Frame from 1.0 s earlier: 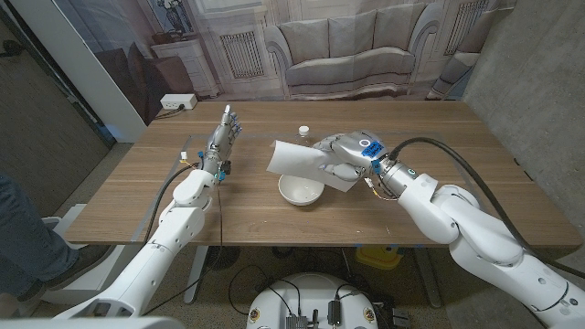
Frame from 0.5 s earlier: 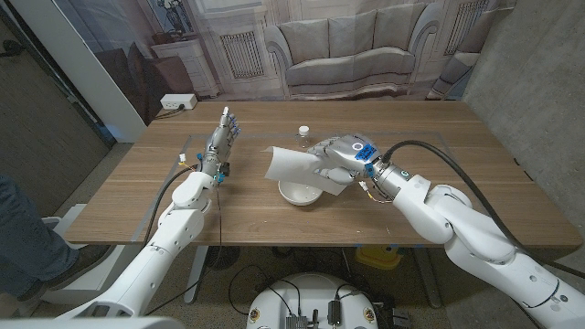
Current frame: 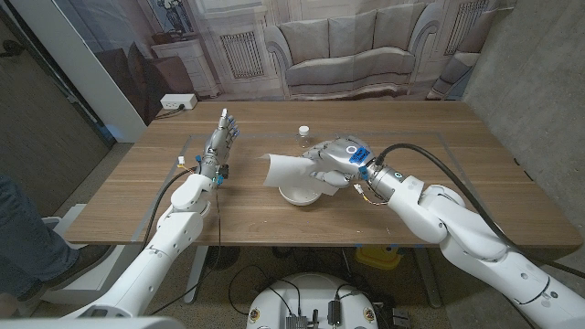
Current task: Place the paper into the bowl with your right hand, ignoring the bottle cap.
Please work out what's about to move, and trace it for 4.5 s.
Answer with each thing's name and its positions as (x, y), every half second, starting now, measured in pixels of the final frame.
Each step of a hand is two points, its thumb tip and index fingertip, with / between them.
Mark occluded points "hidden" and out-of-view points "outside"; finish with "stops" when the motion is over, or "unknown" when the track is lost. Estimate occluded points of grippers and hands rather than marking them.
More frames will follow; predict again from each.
white paper sheet: (301, 175) (299, 177) (298, 181) (296, 183) (303, 184) (309, 179) (315, 173) (321, 167) stops
right robot hand: (312, 175)/(301, 156) (308, 177)/(298, 160) (305, 181)/(294, 164) (302, 184)/(292, 165) (299, 187)/(289, 169) (298, 189)/(289, 170) (297, 189)/(288, 170) (296, 190)/(288, 170) (294, 186)/(286, 165) (292, 183)/(285, 161)

